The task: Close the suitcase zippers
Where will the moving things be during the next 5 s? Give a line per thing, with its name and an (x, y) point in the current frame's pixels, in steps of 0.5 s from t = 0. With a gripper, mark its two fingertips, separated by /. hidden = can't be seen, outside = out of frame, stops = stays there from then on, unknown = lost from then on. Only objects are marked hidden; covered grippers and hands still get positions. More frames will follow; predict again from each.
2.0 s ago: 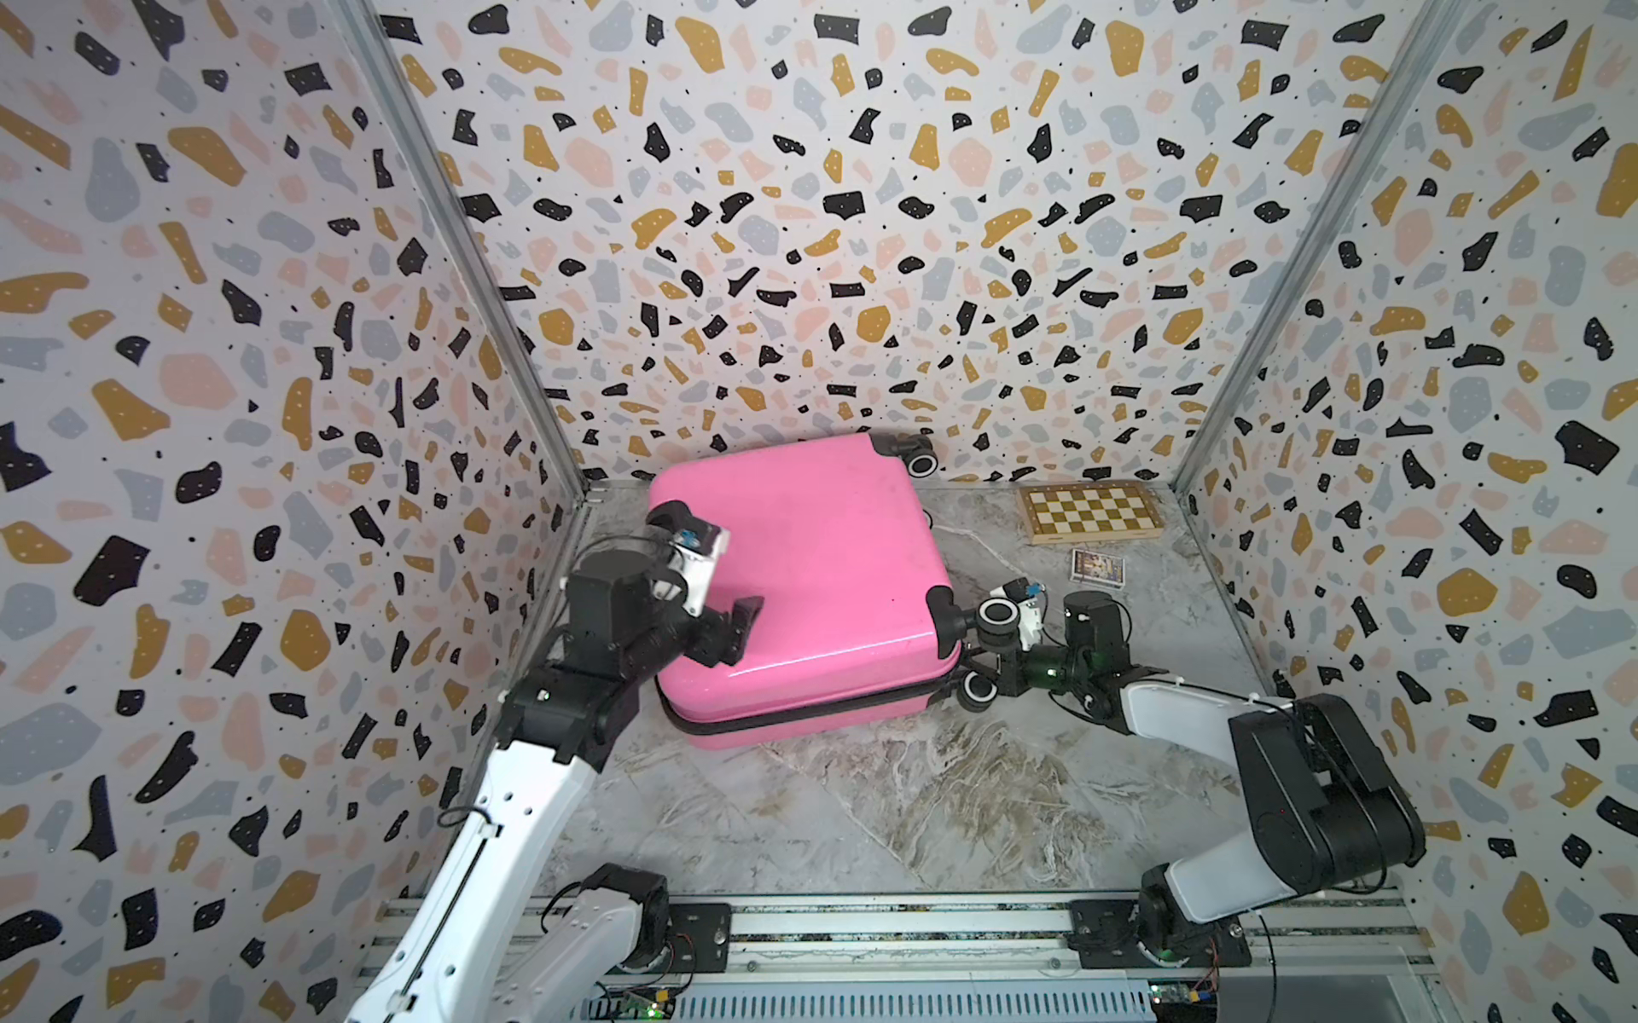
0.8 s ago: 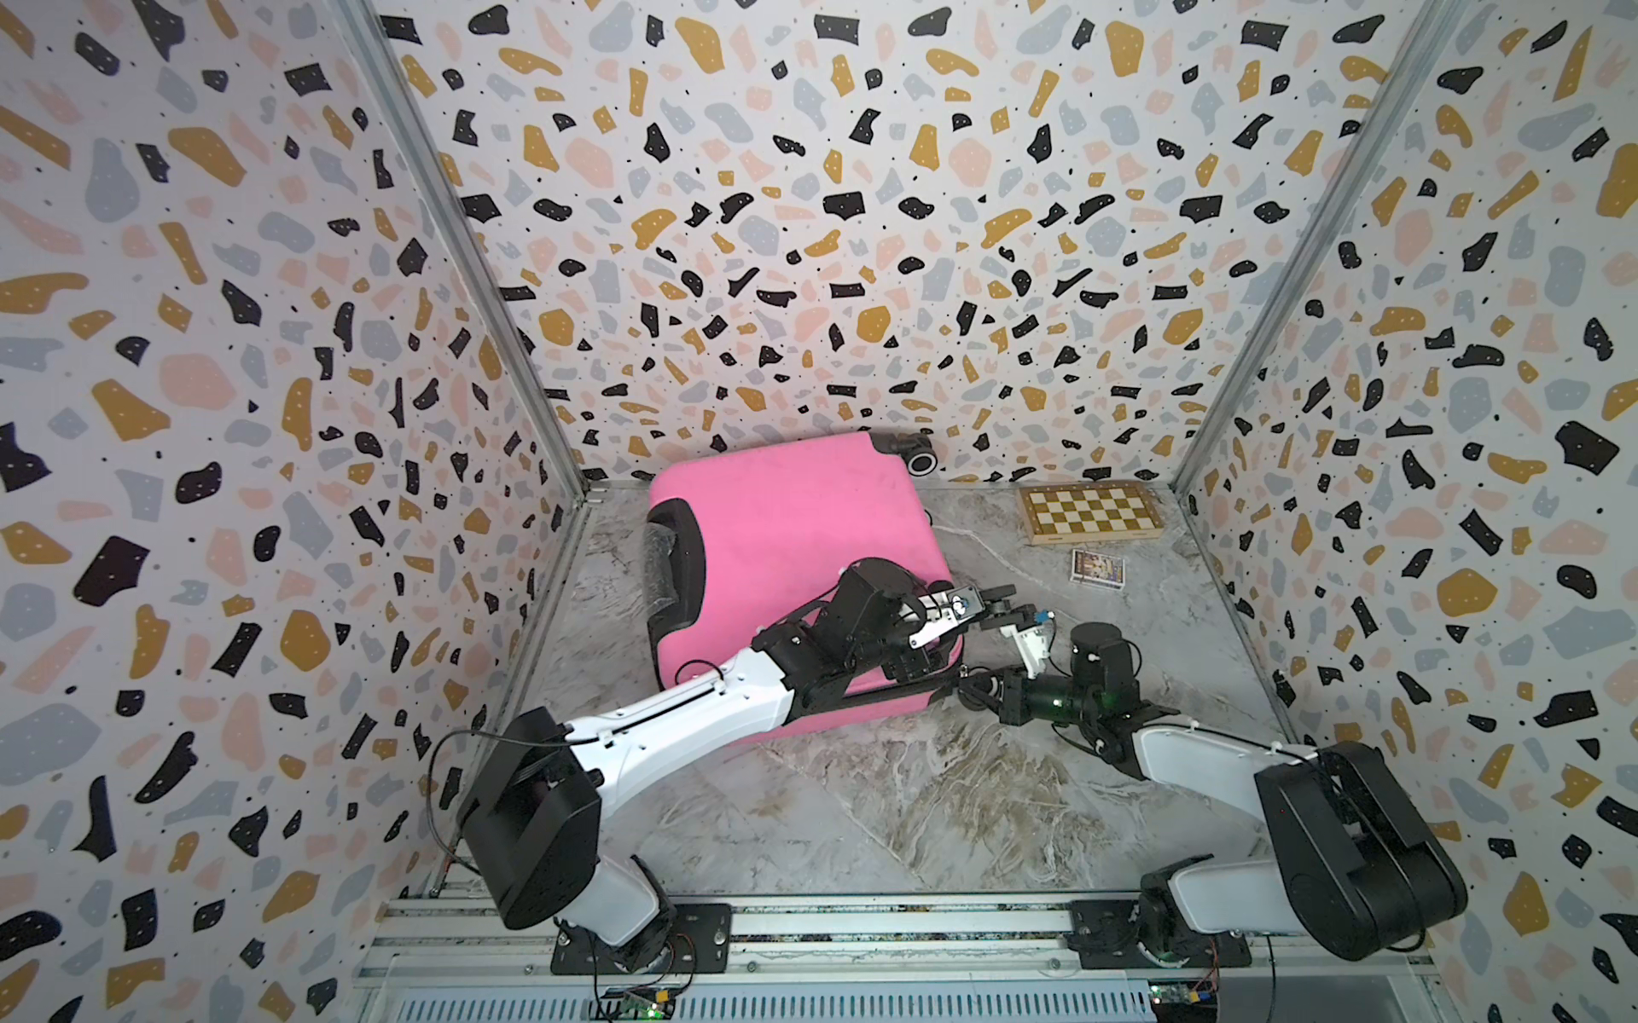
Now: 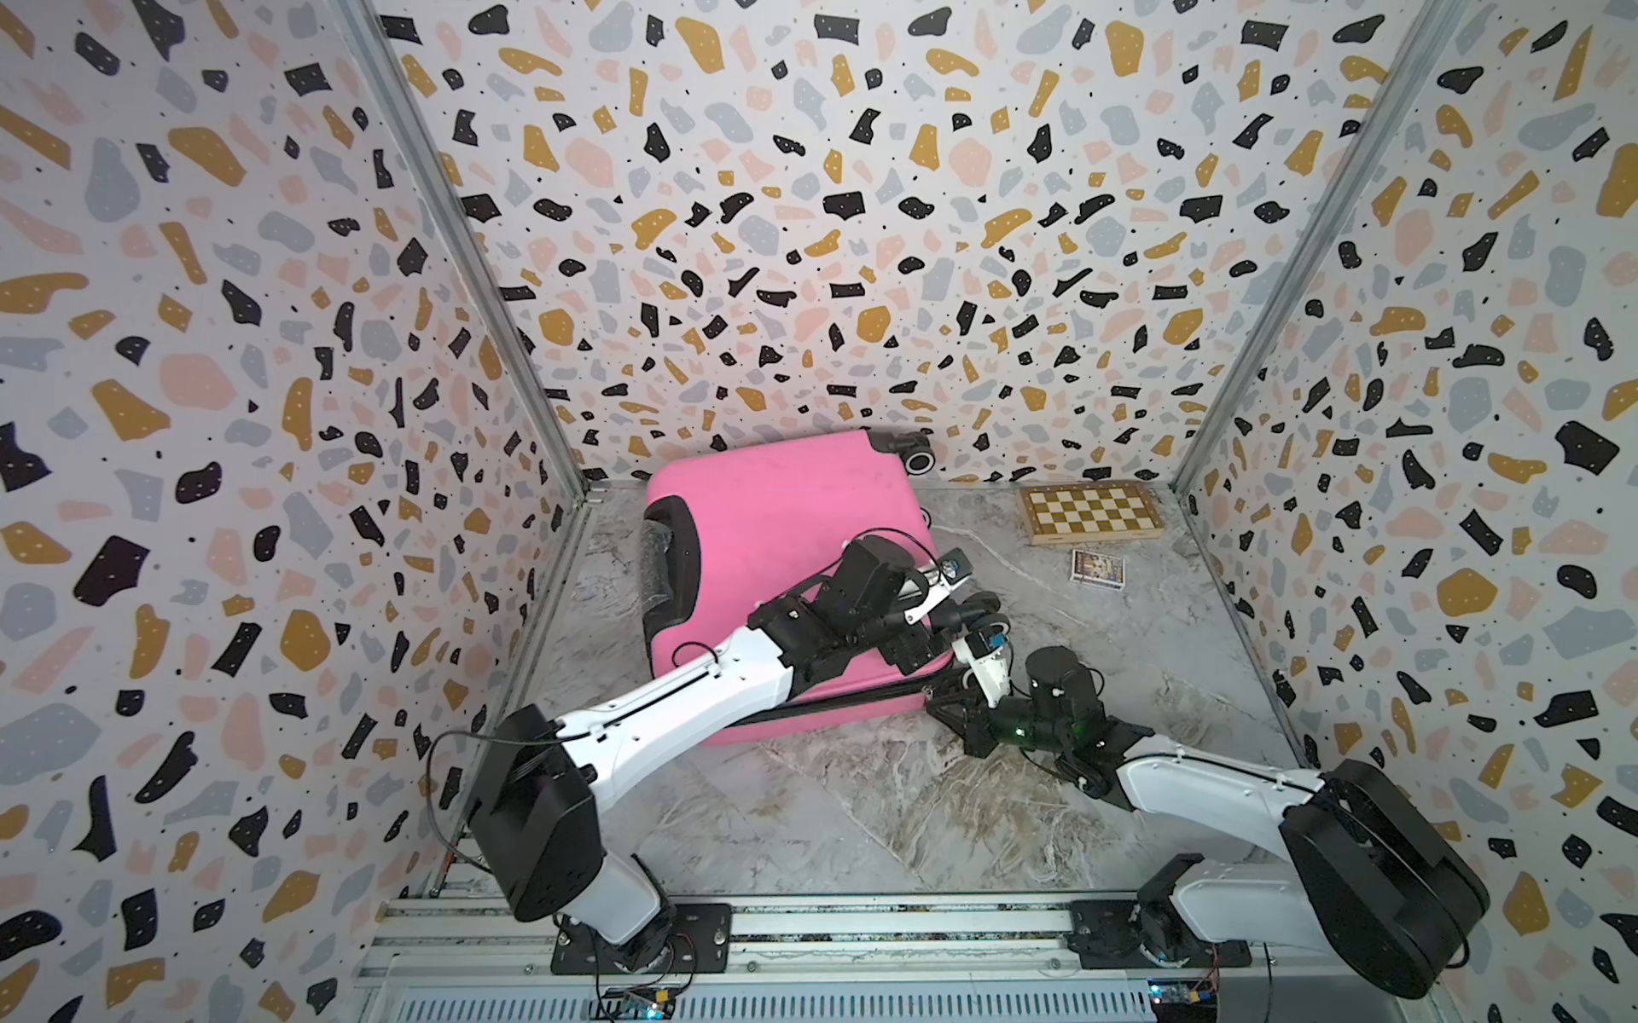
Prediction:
pink hard-shell suitcase: (796, 583) (796, 583) (794, 581) (790, 578) (772, 587) (763, 599) (763, 604) (766, 602) (807, 585) (822, 581) (822, 581)
robot's left gripper: (903, 568)/(942, 628) (678, 504)/(744, 510) (609, 566)/(651, 546) (649, 568)/(666, 558) (633, 620)/(647, 607) (629, 641)/(641, 626) (629, 647)/(641, 631) (618, 646)/(646, 604) (662, 581)/(706, 583) (767, 622)/(780, 675) (793, 652)/(790, 688)
robot's right gripper: (927, 708)/(928, 707) (925, 703)/(926, 702) (924, 701)/(925, 700) (922, 694)/(923, 693) (943, 651)/(944, 651) (902, 684)/(903, 683) (833, 745)/(834, 744) (828, 749)/(828, 748) (931, 680)/(932, 680) (948, 665)/(949, 664) (947, 666)/(948, 665)

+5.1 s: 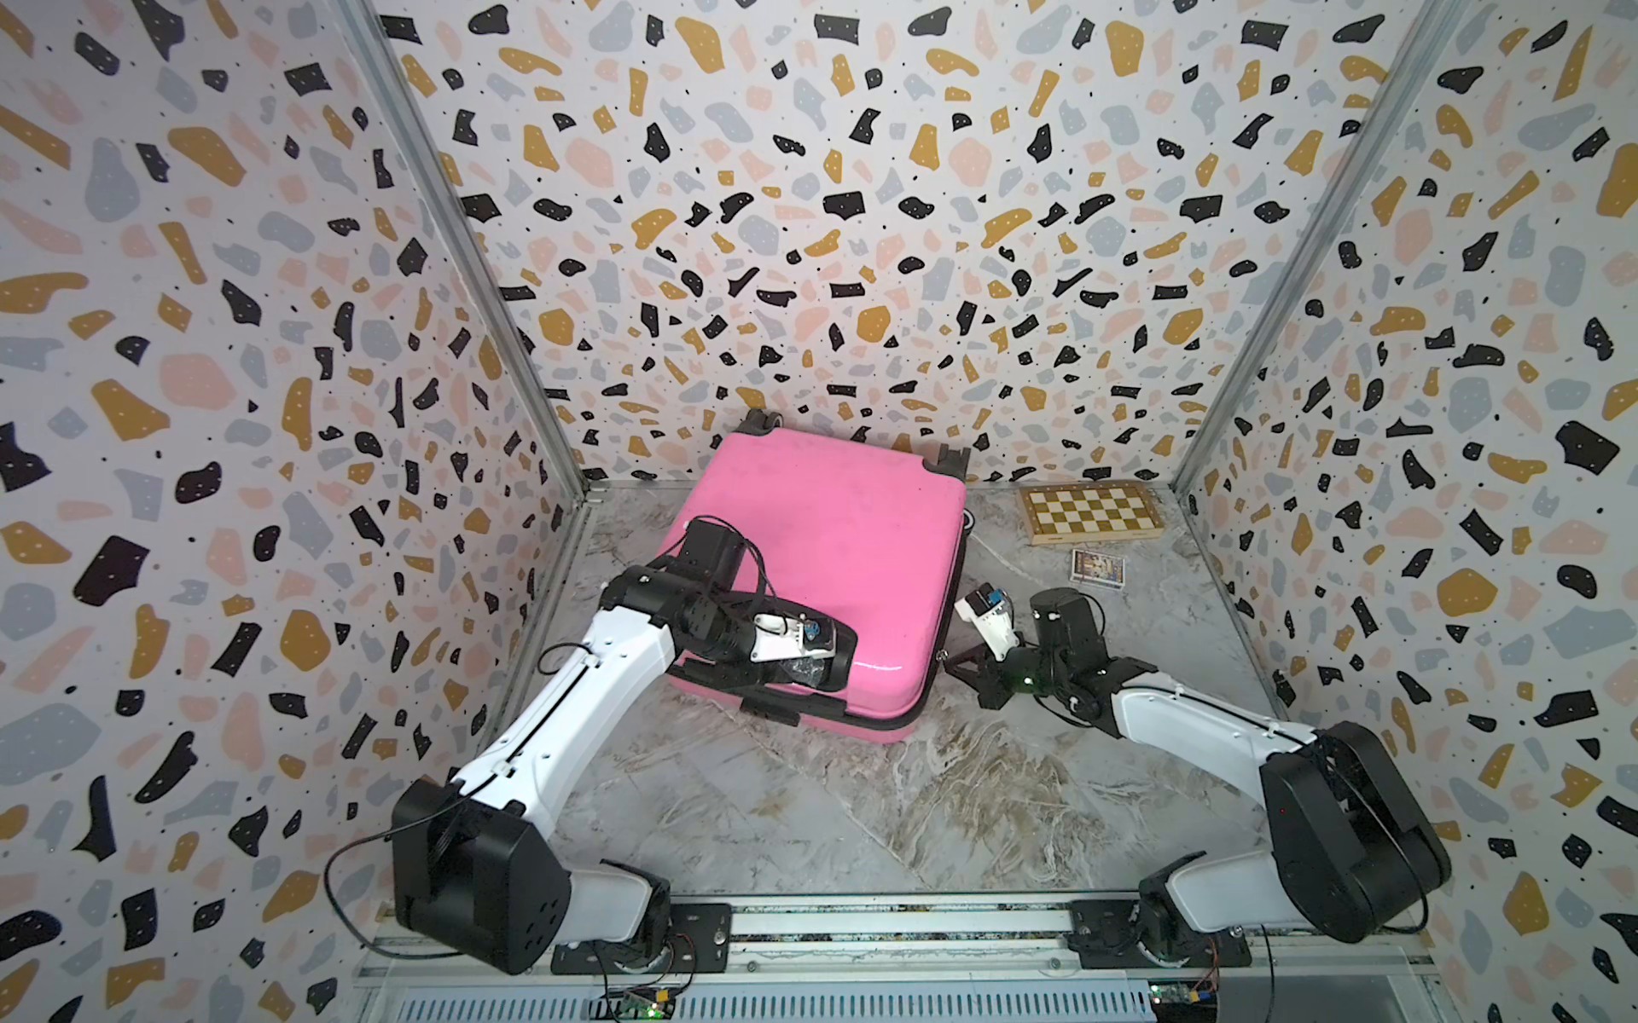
pink hard-shell suitcase: (822, 581) (809, 583) (786, 586) (774, 591) (751, 608) stops
robot's left gripper: (793, 653)/(791, 683) (799, 663)/(797, 682) (795, 654)/(795, 673) (812, 650)/(817, 668) (835, 648)/(847, 660) (850, 647)/(864, 653) (853, 644)/(867, 650) (854, 637)/(867, 643) (855, 635)/(868, 641) (867, 621)/(880, 626) (886, 557)/(888, 557)
robot's right gripper: (947, 666)/(948, 665) (951, 666)/(952, 665) (941, 684)/(942, 683) (933, 695)/(934, 694) (933, 660)/(934, 659) (930, 655)/(931, 655) (928, 655)/(929, 655) (913, 668)/(914, 668) (910, 674)/(910, 673) (905, 678)/(906, 677) (884, 702)/(885, 701)

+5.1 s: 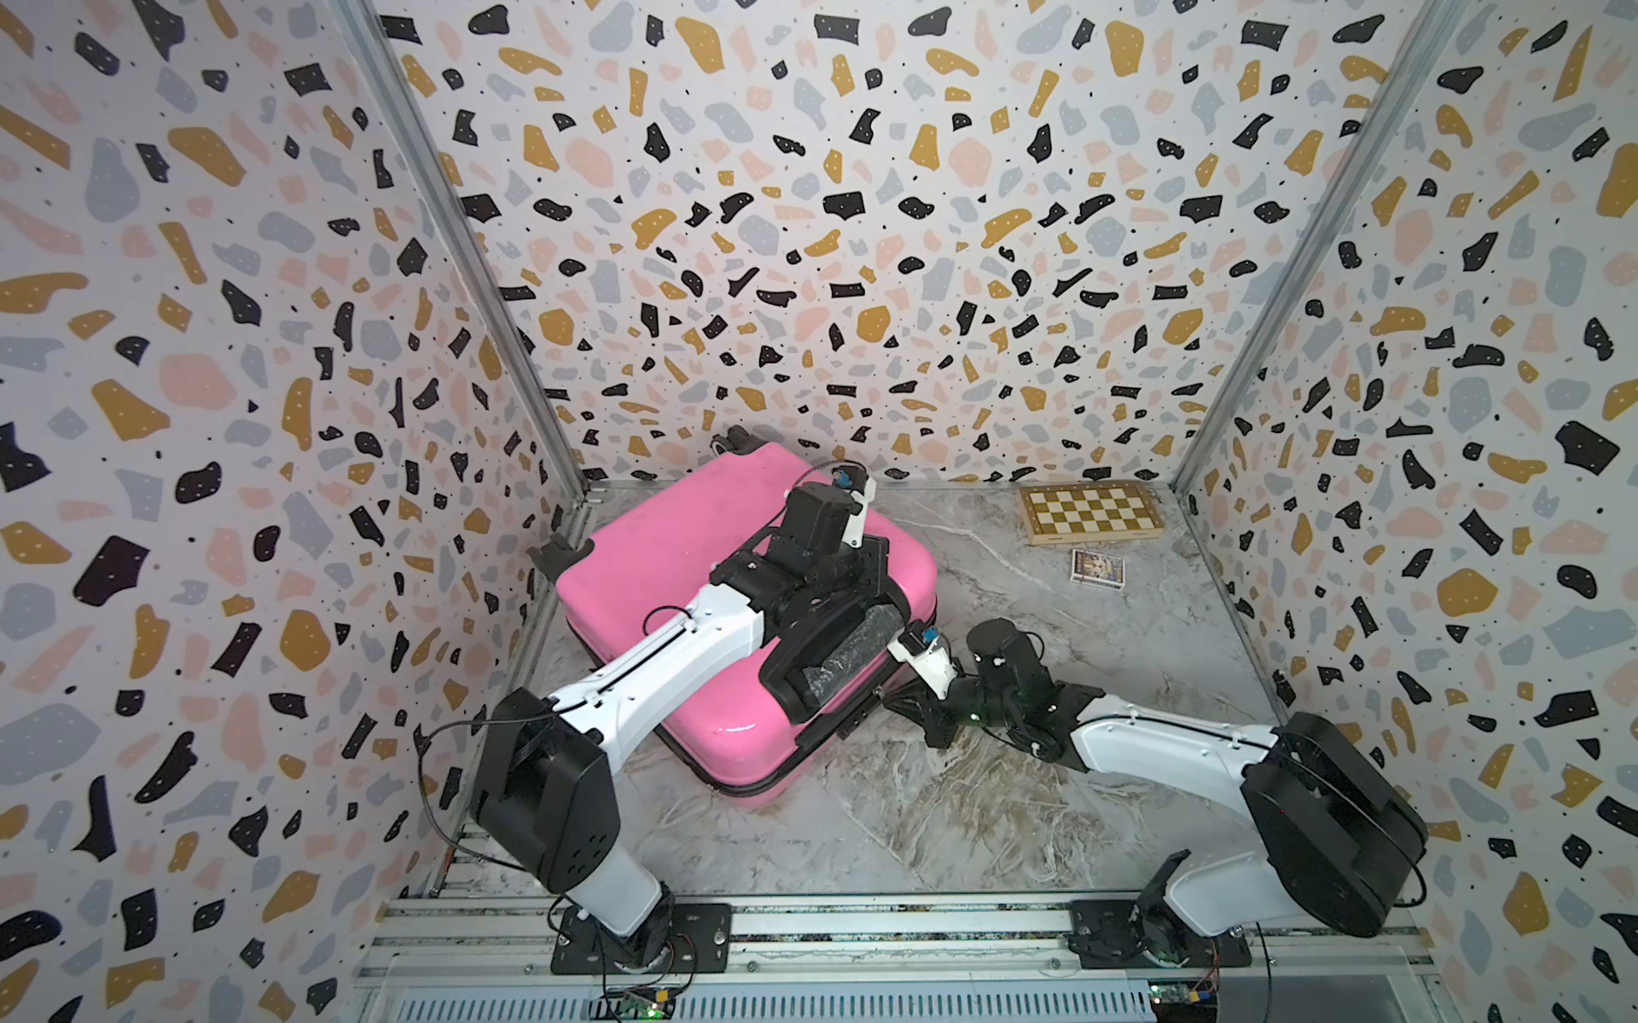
pink hard-shell suitcase: (745, 614) (745, 614) (745, 614) (745, 614) (747, 611) (759, 597) (765, 584) (765, 581) (783, 570) stops
robot's left gripper: (885, 554)/(887, 555) (856, 589)/(873, 598) (851, 639)/(872, 656) (856, 647)/(869, 661) (858, 644)/(870, 656) (883, 613)/(897, 622) (899, 576)/(913, 582) (895, 541)/(924, 552) (843, 534)/(875, 564) (838, 607)/(848, 671) (855, 592)/(862, 654)
robot's right gripper: (883, 703)/(884, 702) (896, 692)/(897, 691) (898, 692)/(899, 691) (900, 692)/(901, 691) (896, 697)/(897, 696) (885, 706)/(885, 705) (870, 725)/(871, 724) (877, 718)/(878, 717) (932, 669)/(933, 669) (943, 659)/(944, 658) (944, 660)/(945, 659)

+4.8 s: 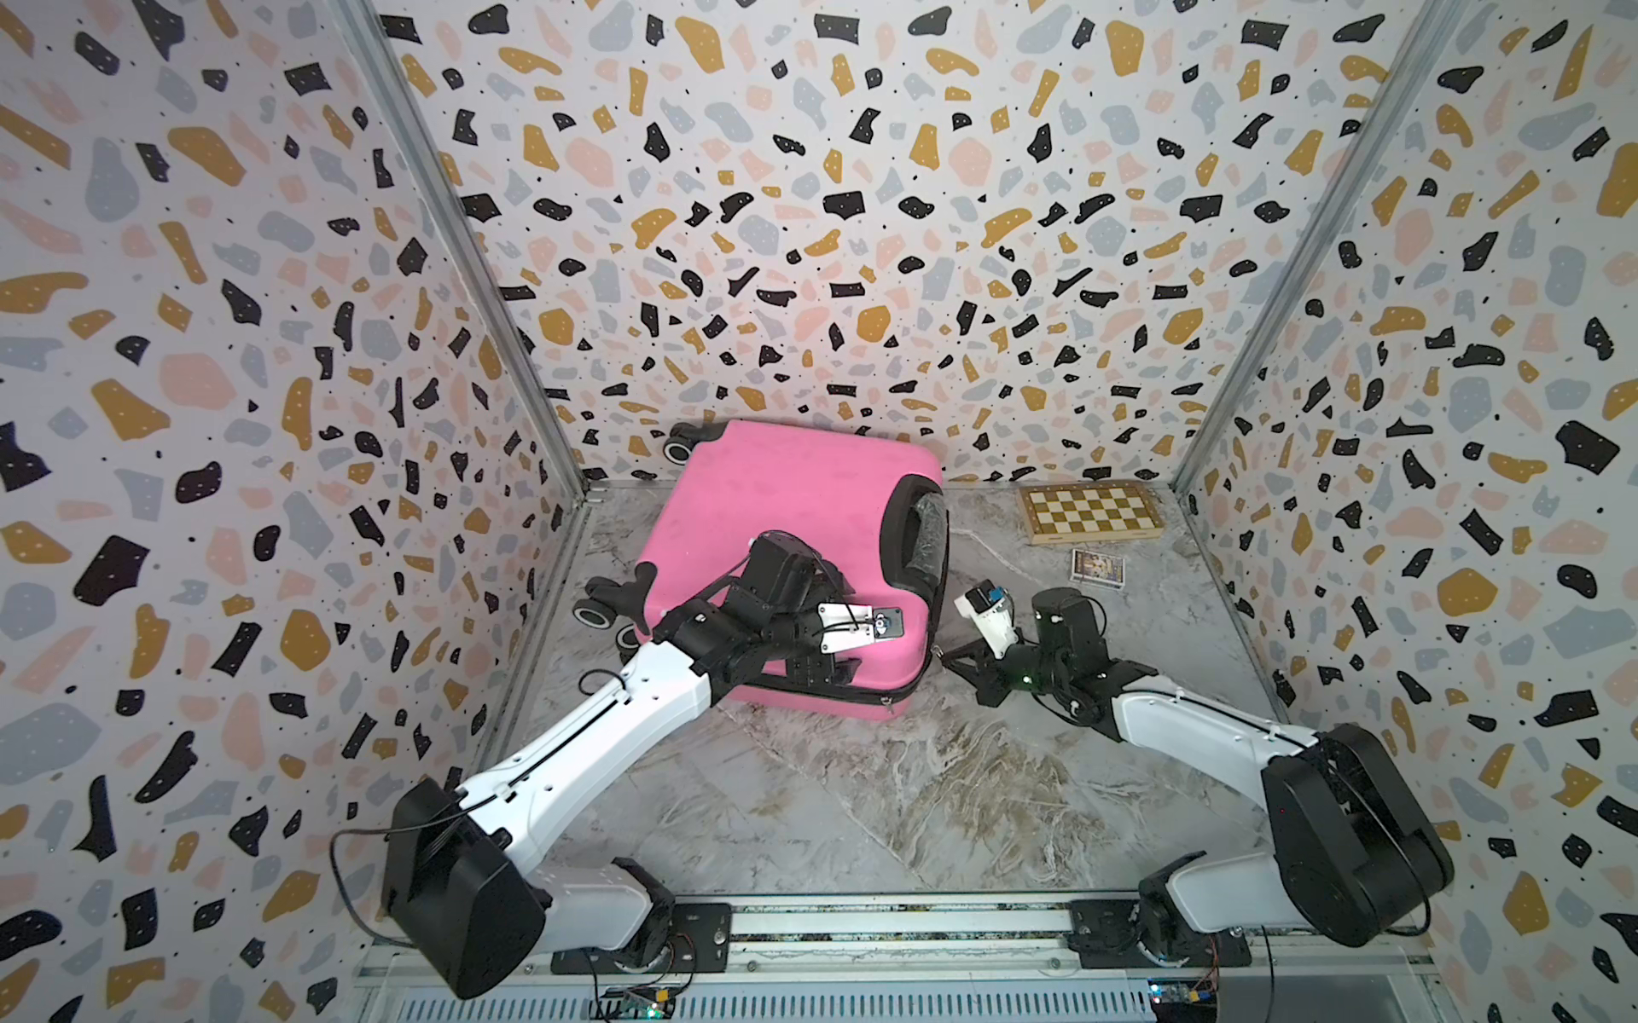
robot's left gripper: (850, 596)/(856, 659) (864, 583)/(874, 643) (864, 579)/(878, 633) (861, 578)/(879, 629) (860, 575)/(880, 624) (849, 577)/(869, 631) (847, 576)/(865, 631) (845, 576)/(863, 632) (853, 576)/(869, 632) (869, 559)/(883, 612) (854, 554)/(871, 606)

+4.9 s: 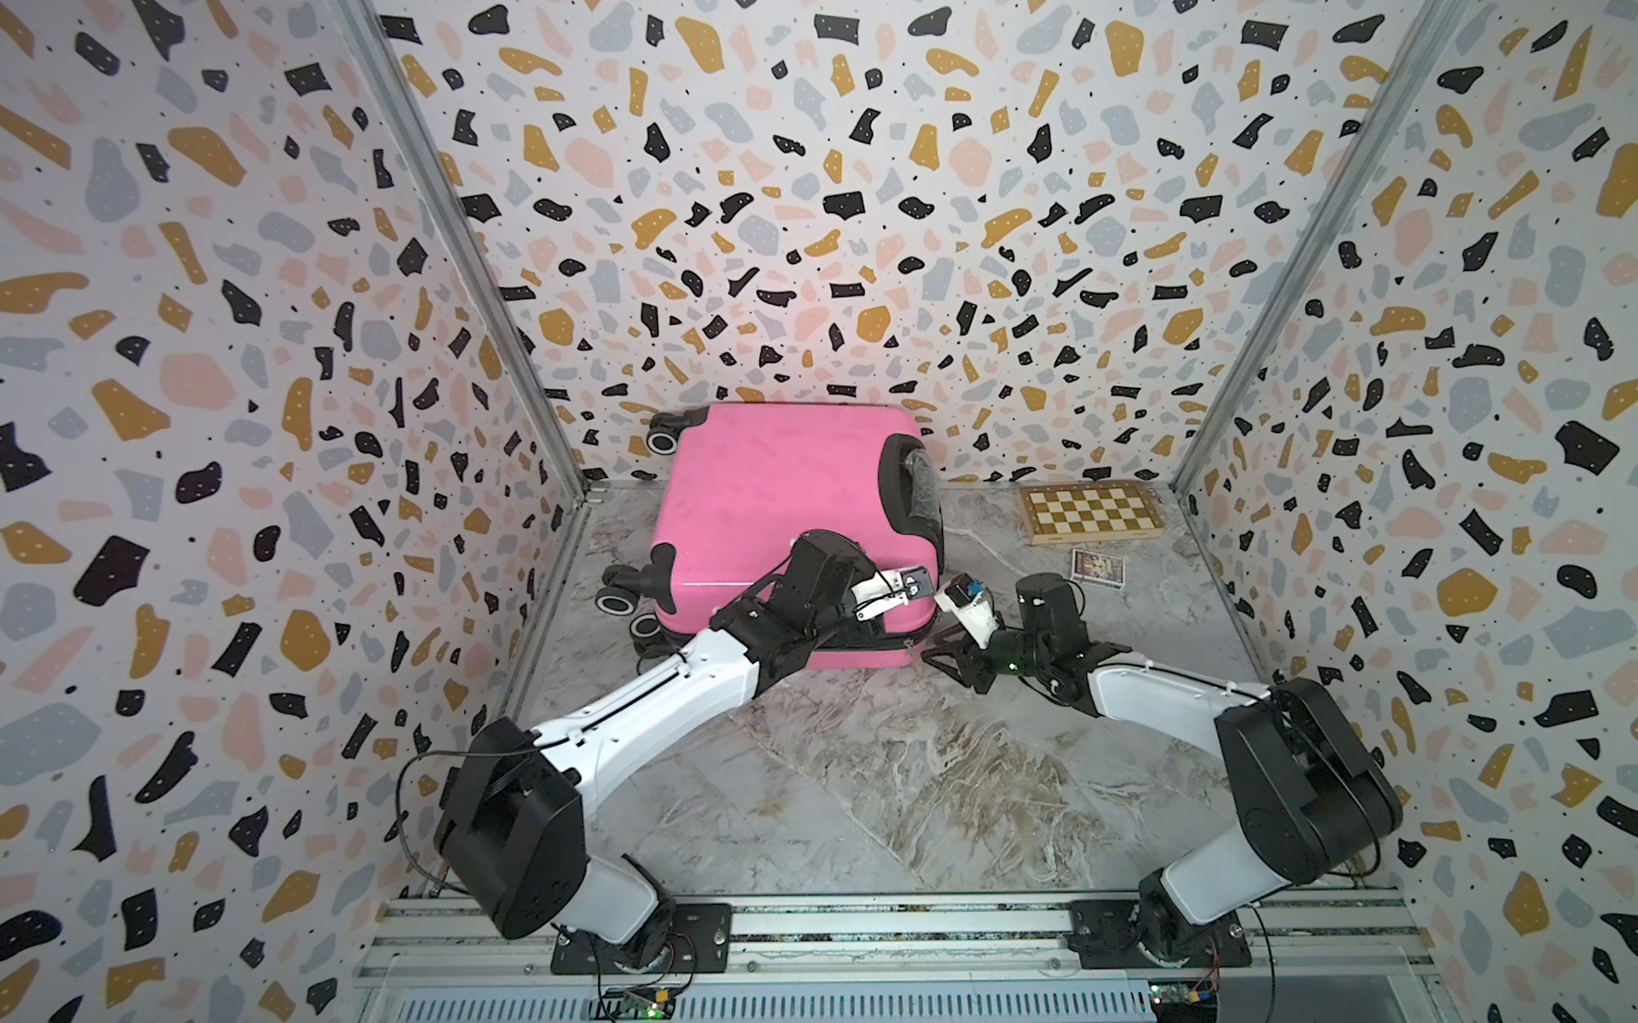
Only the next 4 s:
robot's left gripper: (861, 554)/(877, 607) (847, 546)/(866, 600) (847, 547)/(866, 600) (854, 556)/(871, 608) (861, 550)/(878, 602) (800, 519)/(853, 573) (621, 634)/(701, 625) (601, 665)/(671, 654) (628, 670)/(693, 663)
robot's right gripper: (924, 655)/(935, 640) (934, 637)/(951, 621) (932, 622)/(948, 608) (935, 616)/(936, 615) (929, 631)/(930, 630) (969, 620)/(992, 605) (1077, 619)/(1110, 621) (1091, 622)/(1128, 624) (1071, 633)/(1133, 633)

